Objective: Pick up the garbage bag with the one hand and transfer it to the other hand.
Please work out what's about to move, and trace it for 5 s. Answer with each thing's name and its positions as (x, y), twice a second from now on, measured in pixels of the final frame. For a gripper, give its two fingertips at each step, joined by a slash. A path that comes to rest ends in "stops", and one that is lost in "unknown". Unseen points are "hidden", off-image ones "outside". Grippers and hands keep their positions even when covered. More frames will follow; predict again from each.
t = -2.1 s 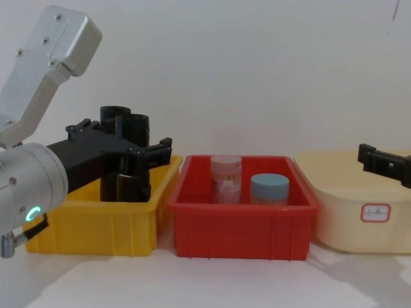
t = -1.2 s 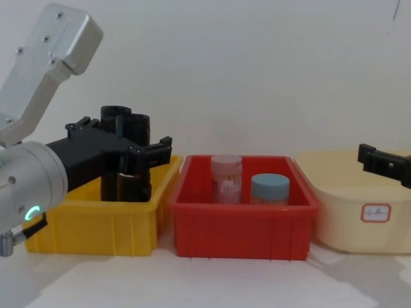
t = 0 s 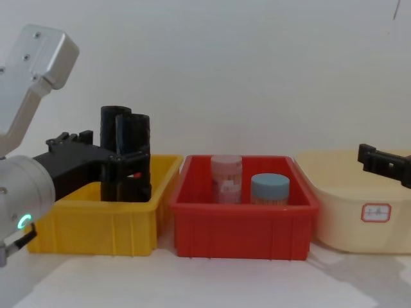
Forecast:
black garbage bag roll: (134, 173) (134, 173) (134, 173) (142, 142) (149, 111) (166, 84) (222, 76) (269, 76) (292, 86) (300, 88) (303, 89)
robot's left gripper: (95, 135)/(149, 151) (109, 136)/(160, 149) (119, 132)/(164, 142) (126, 132)/(152, 136) (130, 91)/(151, 94) (162, 35)/(181, 39) (222, 16)/(240, 19) (276, 32)/(294, 34) (298, 38)/(316, 39) (304, 40)/(323, 41) (306, 41)/(324, 41)
robot's right gripper: (359, 147)/outside (360, 147)/outside (360, 146)/outside (360, 147)/outside (359, 147)/outside (360, 147)/outside (360, 147)/outside (360, 147)/outside (360, 147)/outside (349, 133)/(408, 121) (323, 124)/(383, 109)

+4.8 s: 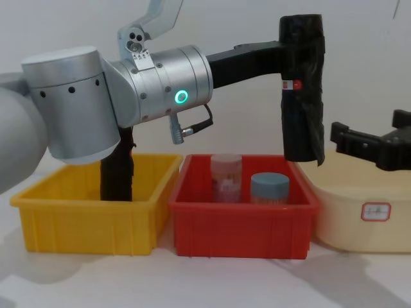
black garbage bag roll: (302, 89) (303, 89) (303, 89) (303, 89) (303, 89) (302, 89) (304, 88) (313, 80) (340, 78) (372, 127) (404, 175)
robot's left gripper: (306, 40)/(324, 41) (306, 41)/(325, 41) (307, 41)/(325, 41) (307, 41)/(325, 41) (307, 41)/(325, 41) (307, 41)/(325, 41) (307, 41)/(325, 41) (300, 41)/(334, 41) (293, 41)/(341, 42) stops
robot's right gripper: (333, 125)/(392, 111) (309, 127)/(367, 110) (292, 127)/(348, 111) (275, 125)/(330, 110) (259, 121)/(312, 106) (259, 121)/(304, 109) (276, 117)/(305, 111) (282, 109)/(311, 105) (309, 105)/(338, 103) (357, 108)/(387, 108) outside

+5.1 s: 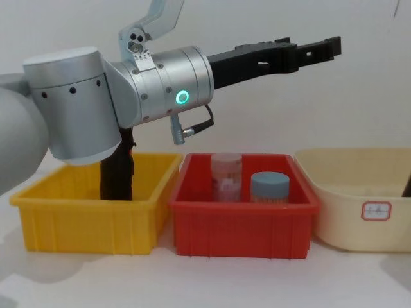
toothpick jar with blue lid: (270, 203) (270, 203) (270, 203) (270, 203) (270, 203) (270, 203) (270, 203) (270, 203) (270, 203) (270, 202) (274, 196)
robot's left gripper: (293, 41)/(341, 42) (293, 41)/(341, 42) (284, 39)/(333, 41) (247, 25)/(299, 32) (187, 12)/(244, 24) (116, 20)/(178, 33) (83, 24)/(147, 38) (71, 25)/(137, 39) (68, 26)/(135, 39) stops
robot's right gripper: outside outside outside outside (363, 100)/outside (298, 129)/(352, 109) (258, 152)/(309, 131) (250, 173)/(300, 151) (245, 186)/(293, 165) (242, 184)/(290, 166) (244, 187)/(292, 171)

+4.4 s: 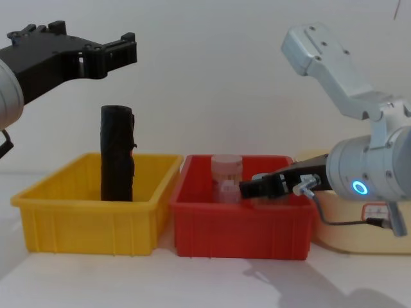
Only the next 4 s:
toothpick jar with blue lid: (270, 203) (273, 197) (277, 191) (282, 172) (293, 101) (338, 89) (356, 135) (356, 167) (355, 186)
robot's right gripper: (242, 185)/(290, 166) (244, 186)/(291, 169) (252, 185)/(287, 173) (256, 156)/(288, 148) (273, 75)/(306, 69) (320, 66)/(354, 59) (333, 118)/(365, 107) (327, 143)/(375, 125) (333, 117)/(384, 102)

